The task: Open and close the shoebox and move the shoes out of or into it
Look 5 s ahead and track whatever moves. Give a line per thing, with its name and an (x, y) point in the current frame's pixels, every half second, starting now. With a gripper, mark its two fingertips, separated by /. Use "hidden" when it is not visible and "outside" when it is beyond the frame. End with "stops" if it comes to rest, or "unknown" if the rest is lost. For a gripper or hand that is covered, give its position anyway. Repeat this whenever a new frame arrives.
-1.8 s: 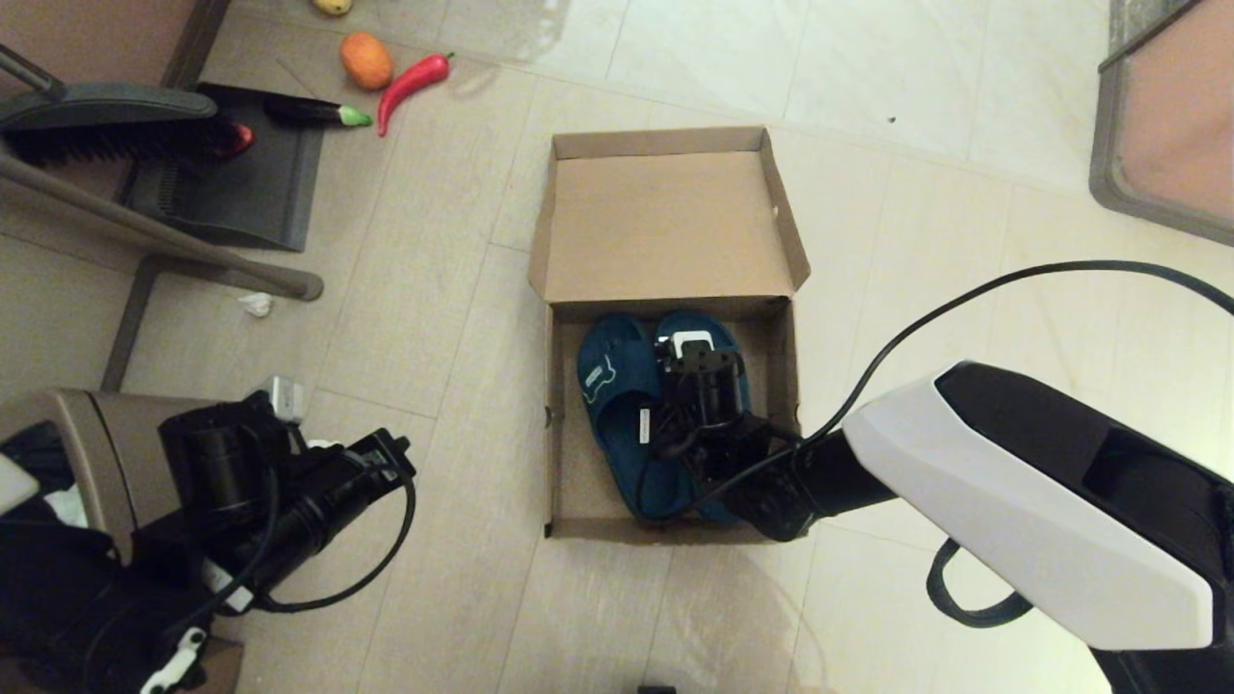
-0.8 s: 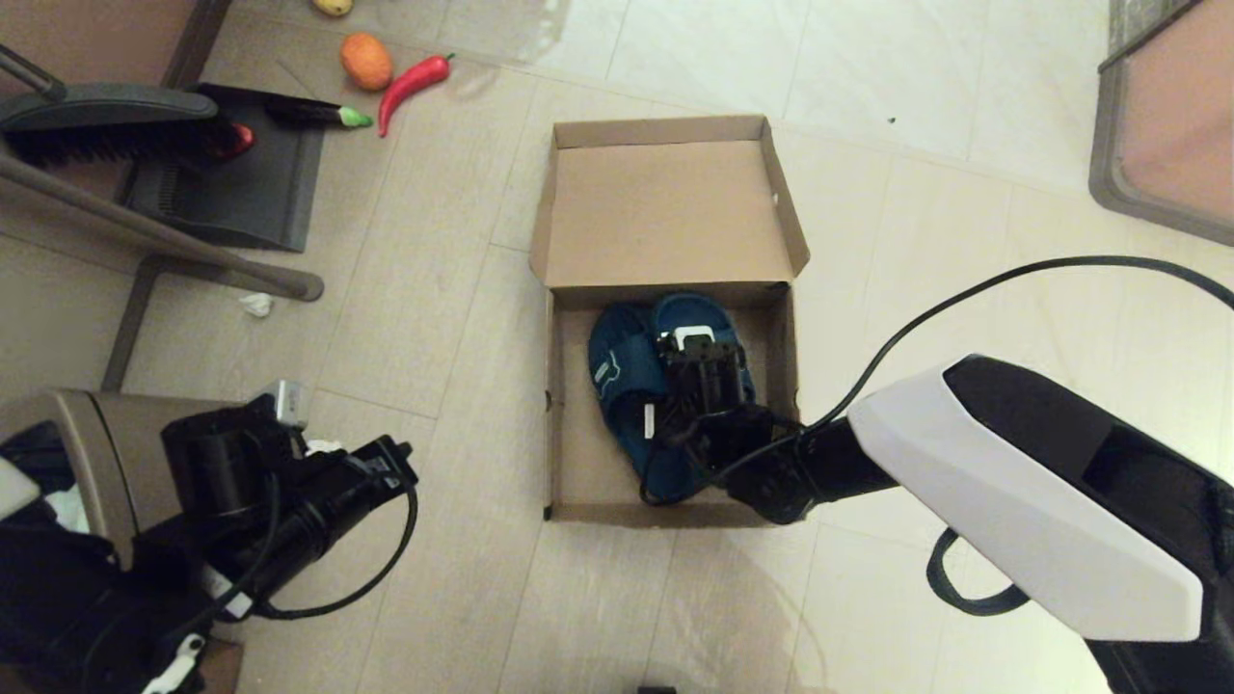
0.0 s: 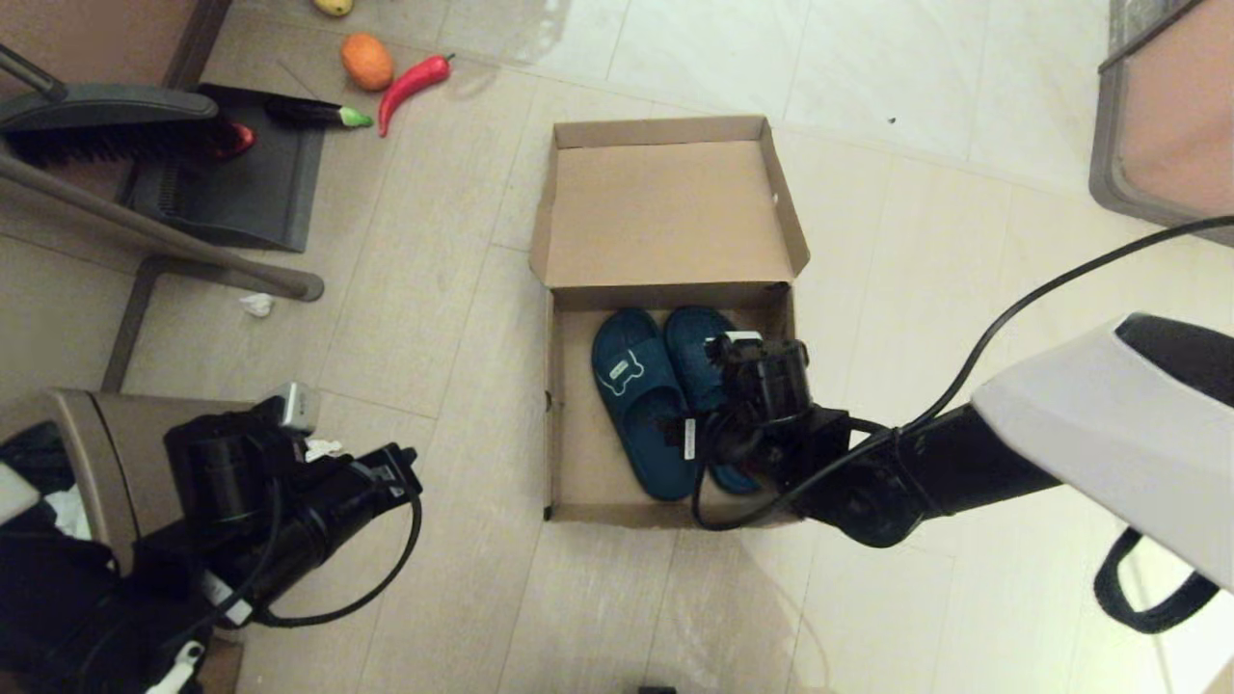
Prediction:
cardboard shoebox with hinged lid: (671, 322) (671, 322) (671, 322) (671, 322) (671, 322) (674, 322) (680, 327) (689, 336) (696, 342) stops
blue slipper: (644, 403) (644, 403) (644, 403) (644, 403) (644, 403) (645, 403) (649, 406) (654, 413) (665, 421) stops
blue slipper: (719, 399) (719, 399) (719, 399) (719, 399) (719, 399) (721, 399) (724, 405) (731, 413) (740, 419) stops
robot's left gripper: (405, 464)/(407, 463) (436, 412)/(438, 411) (462, 323)/(464, 322) (498, 300)/(499, 299) (540, 295)/(541, 293) (546, 306)/(547, 304) (556, 309)/(558, 308) (568, 311)/(569, 309) (554, 352)/(556, 351) (541, 377)/(542, 375) (538, 433)/(540, 432)
robot's right gripper: (656, 412)/(732, 408) (792, 361)/(830, 367) (893, 305)/(895, 307) (843, 309)/(844, 311) (821, 271)/(821, 273) (808, 268)/(808, 270) (791, 284)/(791, 286) (792, 291)/(792, 293) (807, 292)/(807, 294) (810, 311)/(811, 313) (815, 316)/(815, 318)

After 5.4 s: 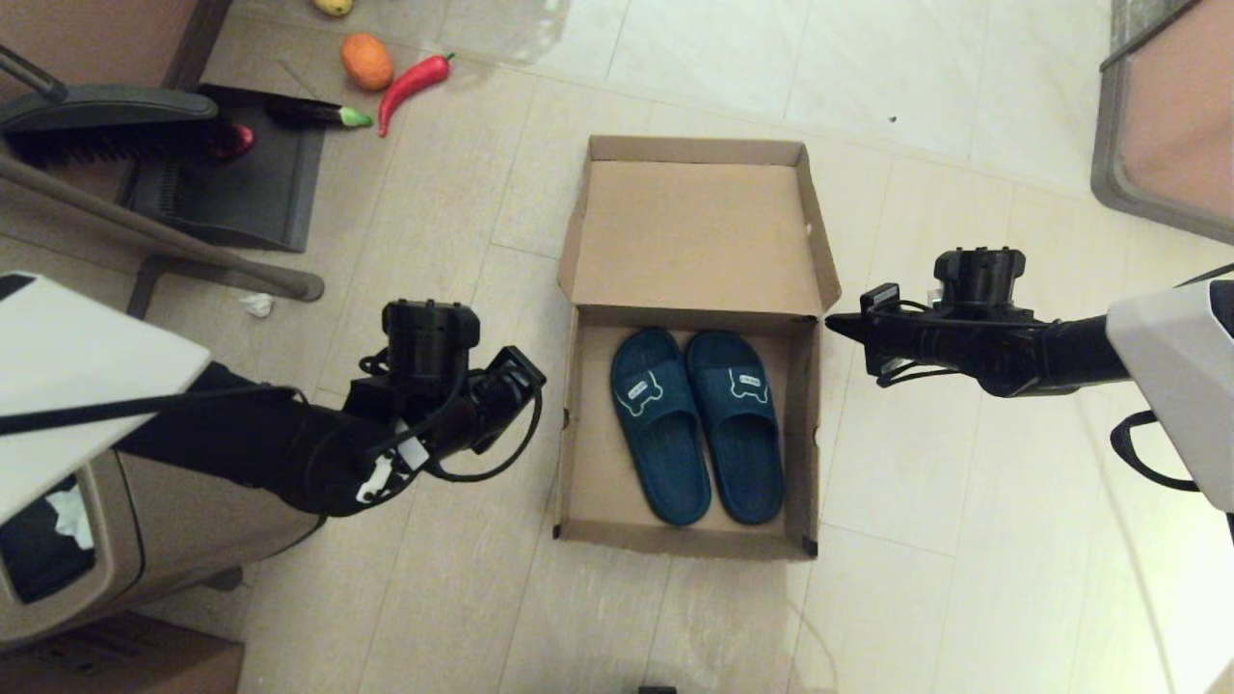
cardboard shoebox with hinged lid: (694, 347) (694, 347) (698, 352) (703, 357) (708, 362) (708, 363) (708, 364) (704, 377) (699, 398) (695, 420) (698, 420)
blue slipper: (659, 424) (659, 424) (666, 430) (673, 437) (681, 443) (681, 444) (682, 445) (678, 456) (672, 475) (666, 493) (673, 501)
blue slipper: (735, 426) (735, 426) (741, 430) (749, 434) (756, 438) (756, 438) (756, 438) (752, 450) (746, 469) (742, 489) (746, 490)
robot's left gripper: (527, 392)/(529, 390) (524, 348)/(526, 346) (566, 343)/(567, 342) (572, 377)/(573, 376) (579, 425)/(581, 423) (559, 418)/(560, 417) (569, 399)/(570, 397) (573, 404)/(575, 403) (571, 413)/(573, 411) (561, 448)/(563, 447) (553, 472)/(555, 470)
robot's right gripper: (833, 313)/(833, 315) (821, 302)/(821, 304) (815, 301)/(815, 303) (815, 322)/(815, 324) (819, 358)/(820, 360) (830, 317)/(831, 319) (822, 316)/(822, 318) (812, 320)/(812, 322) (803, 319)/(803, 321) (802, 369)/(802, 371) (829, 366)/(829, 369)

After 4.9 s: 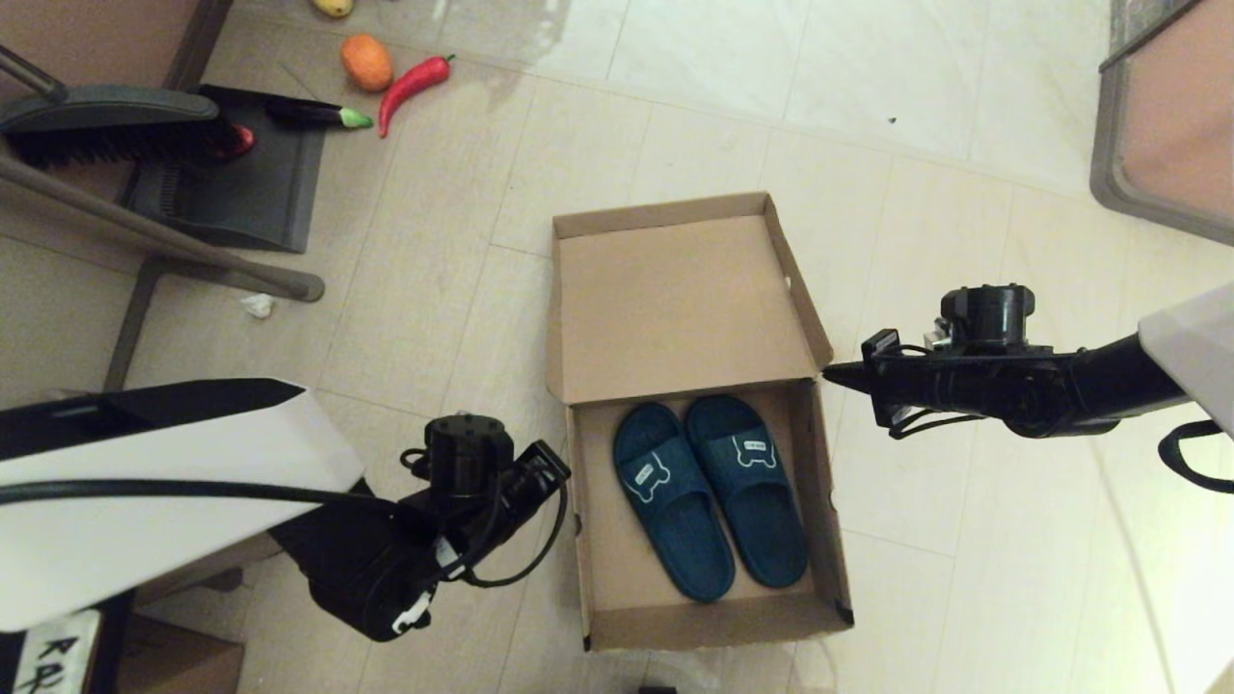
cardboard shoebox with hinged lid: (698, 420) (698, 420) (698, 420) (698, 421) (705, 430) (711, 439) (717, 444) (721, 440) (727, 430) (739, 390) (751, 349)
blue slipper: (673, 501) (673, 501) (673, 501) (673, 502) (674, 508) (674, 514) (676, 518) (679, 517) (683, 514) (687, 494) (692, 475)
blue slipper: (746, 490) (746, 490) (746, 490) (746, 490) (749, 501) (752, 511) (755, 518) (757, 517) (760, 514) (765, 494) (771, 475)
robot's left gripper: (554, 472)/(555, 471) (534, 437)/(536, 436) (518, 345)/(520, 344) (554, 316)/(556, 315) (572, 324)/(573, 323) (580, 329)/(582, 328) (591, 334)/(592, 333) (597, 334)/(599, 333) (600, 324)/(602, 323) (600, 299)/(602, 298) (597, 266)/(599, 265)
robot's right gripper: (828, 365)/(828, 367) (829, 323)/(830, 325) (819, 307)/(820, 309) (802, 317)/(804, 318) (808, 345)/(809, 346) (857, 343)/(859, 344) (837, 319)/(838, 320) (831, 319)/(832, 321) (835, 305)/(835, 306) (852, 275)/(852, 277) (875, 240)/(875, 243)

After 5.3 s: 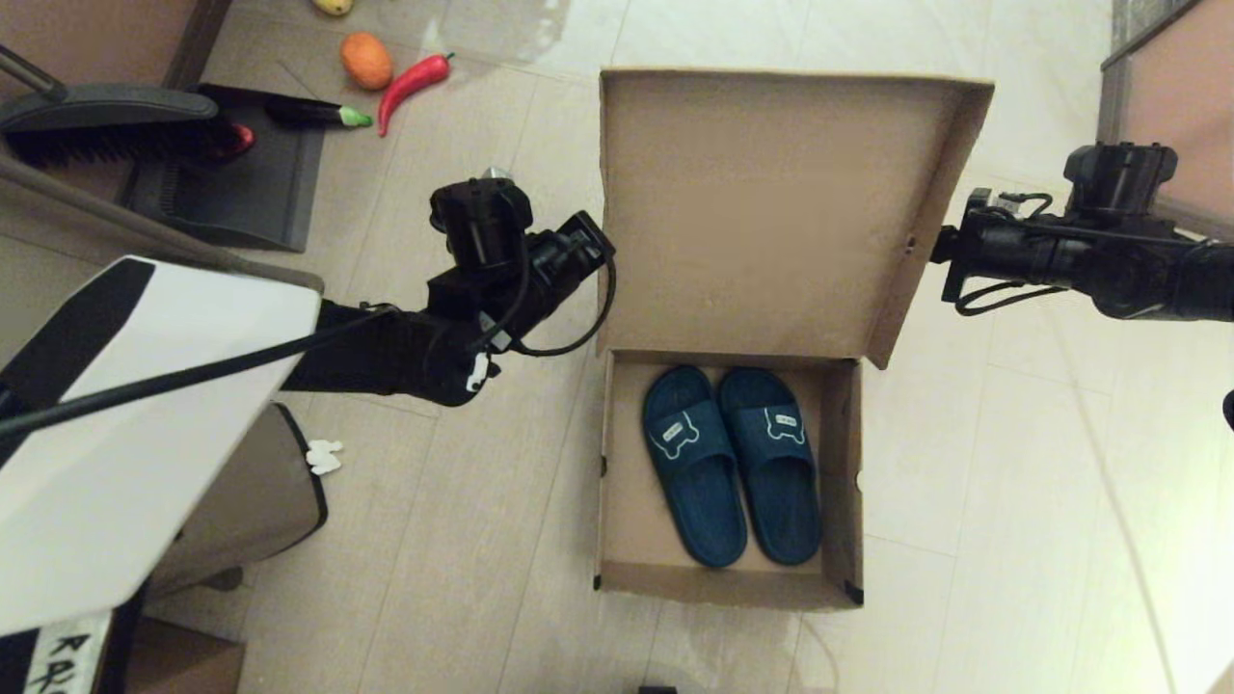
cardboard shoebox with hinged lid: (758, 328) (769, 326) (779, 324) (784, 329) (788, 355) (779, 431) (749, 473) (738, 478) stops
robot's left gripper: (603, 243)/(605, 241) (616, 208)/(618, 207) (621, 189)/(623, 187) (609, 188)/(612, 186) (510, 158)/(511, 155) (543, 114)/(544, 112) (688, 233)/(690, 231) (654, 402)/(656, 402) (491, 442)/(493, 441) (293, 542)/(296, 541) (261, 628)/(265, 628)
robot's right gripper: (886, 230)/(885, 232) (922, 214)/(921, 217) (944, 205)/(943, 209) (949, 211)/(948, 214) (958, 248)/(957, 252) (974, 305)/(973, 309) (1020, 345)/(1019, 350) (1088, 372)/(1085, 376) (1114, 619)/(1112, 618) outside outside

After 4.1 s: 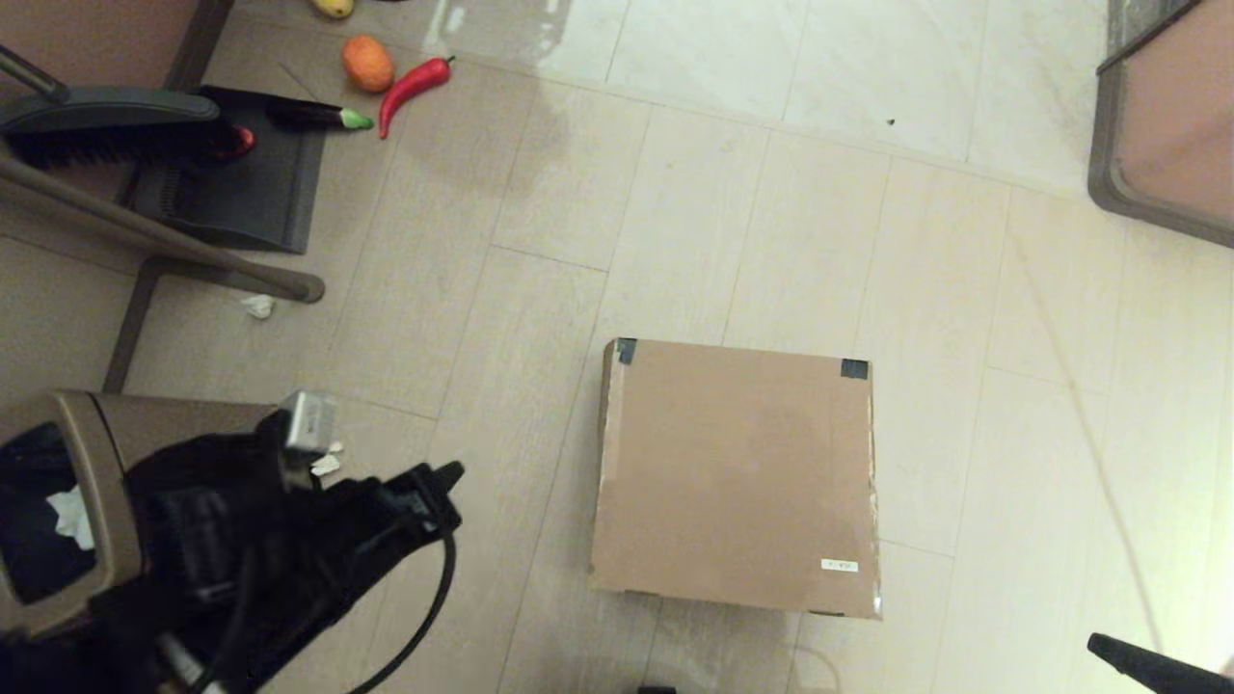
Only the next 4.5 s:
robot's left gripper: (449, 471)/(451, 470) (251, 546)/(254, 544) (248, 684)/(252, 685) outside outside outside stops
robot's right gripper: (1107, 633)/(1106, 632) outside outside outside outside outside outside outside outside outside

